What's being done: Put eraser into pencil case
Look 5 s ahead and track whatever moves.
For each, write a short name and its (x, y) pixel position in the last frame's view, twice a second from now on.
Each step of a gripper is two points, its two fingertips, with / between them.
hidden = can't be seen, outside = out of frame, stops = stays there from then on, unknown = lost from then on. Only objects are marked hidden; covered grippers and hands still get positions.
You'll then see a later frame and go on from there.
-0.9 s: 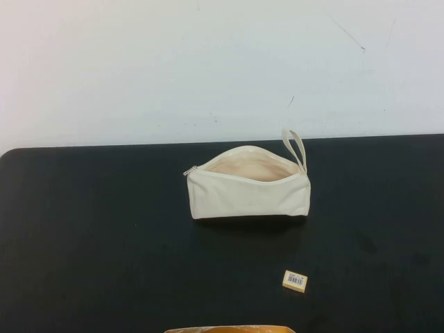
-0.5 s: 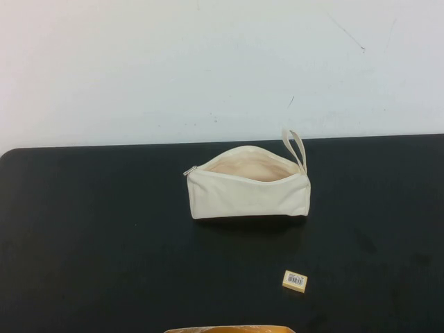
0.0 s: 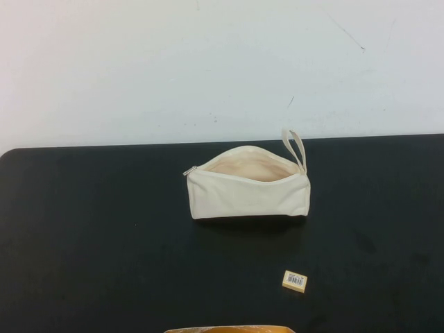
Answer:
small yellow eraser with barcode: (295, 282) (295, 282) (295, 282) (295, 282) (295, 282) (295, 282) (295, 282) (295, 282) (296, 278) (260, 181) hidden
robot's right gripper: outside outside outside outside outside (381, 242)/(381, 242) (316, 287)/(320, 261) (298, 287)/(306, 261) (295, 285)/(300, 274) (264, 186)/(271, 175) (234, 162)/(247, 150)

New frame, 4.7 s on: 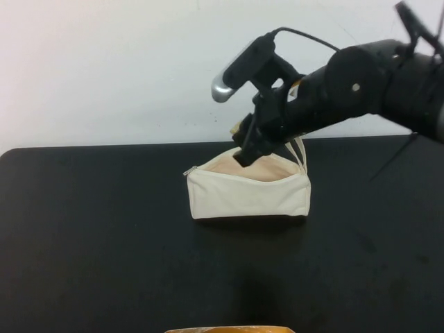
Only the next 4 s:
robot's right gripper: (240, 140)/(249, 130) (240, 155)/(257, 142) (275, 92)/(275, 91) (386, 155)/(386, 155) outside outside outside outside outside

